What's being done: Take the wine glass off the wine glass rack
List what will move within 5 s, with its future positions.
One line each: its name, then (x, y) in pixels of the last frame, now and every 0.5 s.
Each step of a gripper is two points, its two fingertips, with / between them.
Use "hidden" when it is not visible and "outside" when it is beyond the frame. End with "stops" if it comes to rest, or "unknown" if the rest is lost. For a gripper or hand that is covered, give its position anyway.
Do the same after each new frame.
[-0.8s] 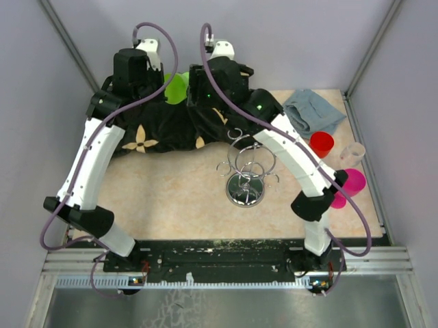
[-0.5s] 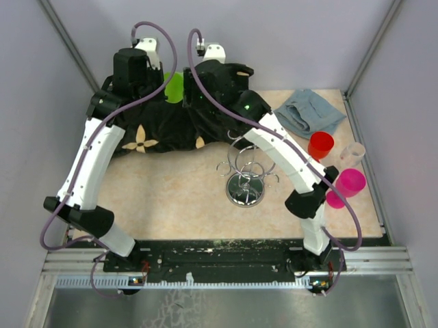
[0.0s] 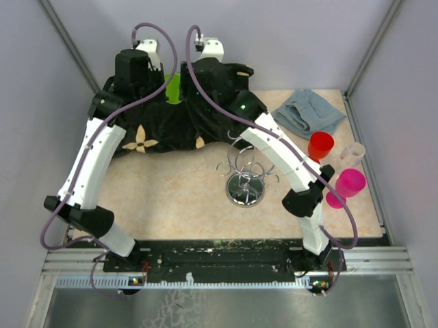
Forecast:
green plastic wine glass: (177, 87) (178, 86) (181, 87) (208, 74) (368, 97) (379, 102) (336, 99) (307, 113) (303, 143) (303, 162) (305, 172)
robot's left gripper: (164, 88)/(164, 88) (165, 85)/(165, 85) (157, 82)/(182, 83) (158, 63)/(185, 68) (147, 66)/(174, 68) (148, 73)/(176, 75) (150, 77)/(177, 81) (153, 83)/(179, 87) (154, 85)/(180, 89) (156, 89)/(182, 93) (156, 89)/(182, 94)
robot's right gripper: (180, 86)/(197, 85) (185, 88)/(190, 88) (189, 89)/(190, 89) (225, 64)/(226, 64) (383, 104)/(384, 104) (352, 106)/(352, 107) (349, 101)/(350, 101) (323, 113)/(324, 113) (320, 142)/(321, 142) (320, 165)/(320, 165) (321, 173)/(322, 173)

